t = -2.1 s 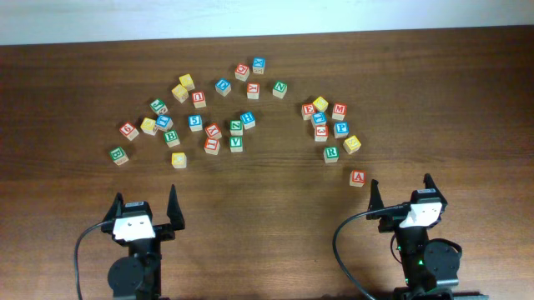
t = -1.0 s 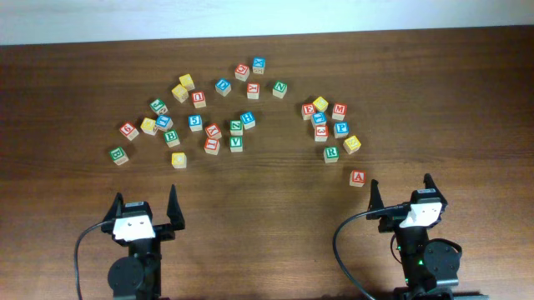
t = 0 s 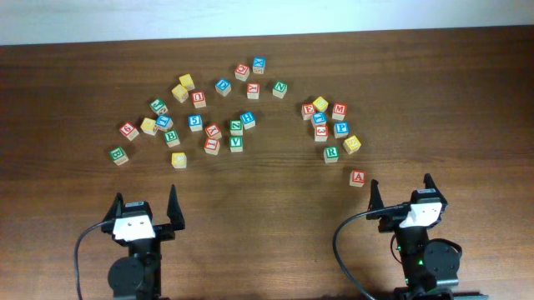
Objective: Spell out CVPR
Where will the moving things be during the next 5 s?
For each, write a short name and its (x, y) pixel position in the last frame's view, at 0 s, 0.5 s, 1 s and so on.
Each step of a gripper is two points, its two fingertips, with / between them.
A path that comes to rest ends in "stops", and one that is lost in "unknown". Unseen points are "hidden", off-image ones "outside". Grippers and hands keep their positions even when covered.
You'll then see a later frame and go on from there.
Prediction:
robot's left gripper: (122, 194)/(168, 188) (122, 194)/(168, 188) (122, 194)/(168, 188) (176, 187)/(216, 206) (169, 157)/(210, 179) (155, 156)/(194, 146) (164, 169)/(194, 161) (167, 165)/(193, 162) (171, 164)/(189, 162) (174, 163)/(185, 162) (165, 154)/(187, 152)

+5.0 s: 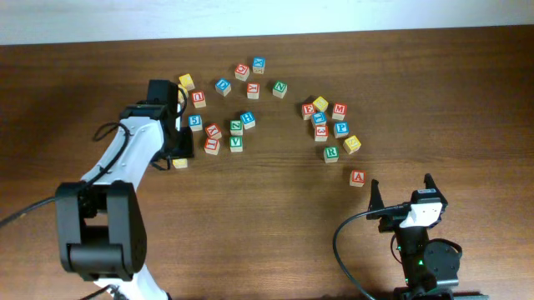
yellow C block: (179, 160) (181, 160) (196, 164) (239, 185) hidden hidden hidden hidden hidden (234, 196) (234, 196)
robot's left gripper: (165, 154)/(187, 152) (174, 161)/(185, 160) (186, 152)/(195, 150) (238, 190)/(247, 189) (235, 198)/(244, 197) (224, 199)/(236, 197) (225, 198)/(236, 197) (227, 196)/(236, 195) (220, 180)/(248, 178) (227, 143)/(251, 141) (227, 143)/(248, 141)

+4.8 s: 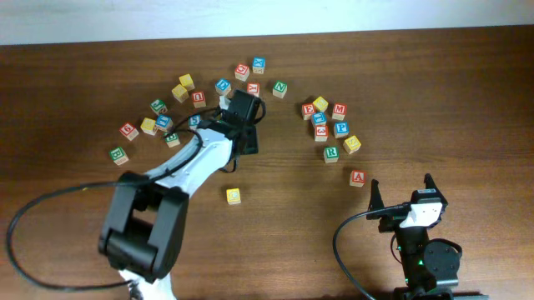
green V block: hidden hidden hidden hidden (270, 222) hidden hidden hidden (250, 195) stops
robot's left gripper: (225, 142)/(248, 141) (230, 144)/(246, 143) (234, 142)/(243, 142) (256, 180)/(265, 180) (266, 219)/(275, 219) (245, 192)/(255, 191) (244, 194)/(254, 193) (241, 192)/(256, 191) (185, 157)/(218, 140) (147, 199)/(187, 174) (149, 199)/(189, 174)
robot's right gripper: (375, 181)/(418, 178) (375, 181)/(418, 178) (375, 181)/(418, 178) (375, 181)/(418, 178) (375, 181)/(418, 178) (375, 181)/(418, 178) (375, 181)/(418, 178) (375, 181)/(418, 178) (375, 181)/(418, 178) (375, 181)/(418, 178) (340, 209)/(362, 183)

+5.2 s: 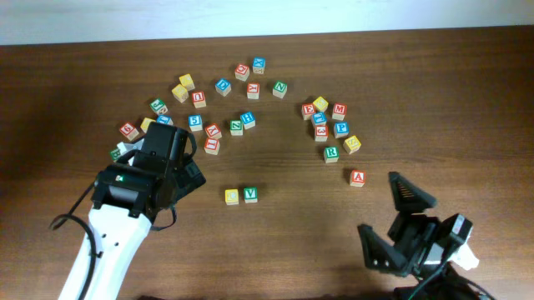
robot's right gripper: (364, 222)/(390, 179) (355, 109)/(395, 103) (335, 122)/(364, 122) (332, 127)/(355, 126) (333, 127)/(350, 127) (333, 127)/(349, 127) (333, 133)/(349, 133) (338, 132)/(348, 132) (331, 152)/(342, 151) (283, 201)/(292, 200) (270, 187)/(279, 188)

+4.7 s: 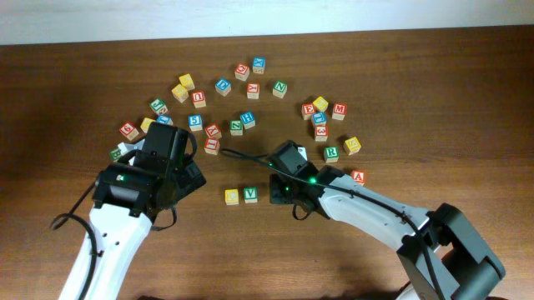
green R block: (331, 154) (331, 154) (331, 154) (331, 154) (331, 159) (295, 182) stops
robot's left gripper: (149, 201)/(189, 175) (149, 201)/(189, 175) (149, 201)/(189, 175) (149, 201)/(189, 175) (149, 201)/(189, 175) (149, 200)/(189, 175) (149, 201)/(189, 175) (149, 200)/(189, 175) (154, 196)/(193, 170) (201, 208)/(201, 208) (224, 207)/(224, 207)
robot's right gripper: (276, 190)/(285, 190) (262, 190)/(278, 190) (286, 158)/(308, 160) (321, 161)/(343, 159) (325, 156)/(333, 155) (289, 181)/(297, 180) (283, 184)/(296, 183) (284, 170)/(299, 169) (331, 146)/(372, 147) (335, 176)/(339, 176) (311, 184)/(311, 184)

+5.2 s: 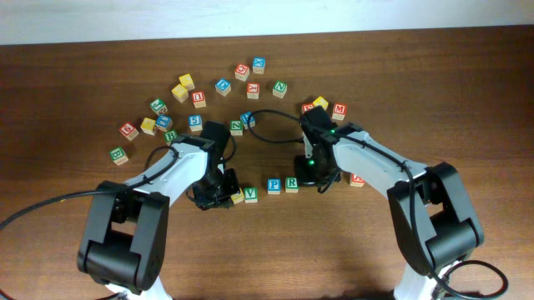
yellow C block: (236, 196) (240, 193) (248, 193) (248, 193) (248, 193) hidden hidden hidden (248, 191) stops
green V block: (250, 195) (255, 194) (261, 193) (261, 193) (261, 193) hidden hidden hidden (260, 188) stops
robot's left gripper: (229, 205)/(229, 205) (233, 204)/(233, 204) (240, 206)/(241, 206) (238, 201)/(238, 201) (236, 208)/(236, 208) (265, 214)/(265, 214) (259, 207)/(259, 207) (256, 208)/(256, 208) (223, 202)/(223, 202) (239, 194)/(239, 194) (239, 193)/(239, 193)
robot's right gripper: (304, 183)/(304, 183) (296, 183)/(296, 183) (294, 189)/(294, 189) (294, 191)/(294, 191) (299, 186)/(299, 186) (316, 177)/(316, 177) (316, 178)/(316, 178) (316, 178)/(316, 178) (302, 184)/(302, 184) (293, 187)/(293, 187) (293, 188)/(293, 188)

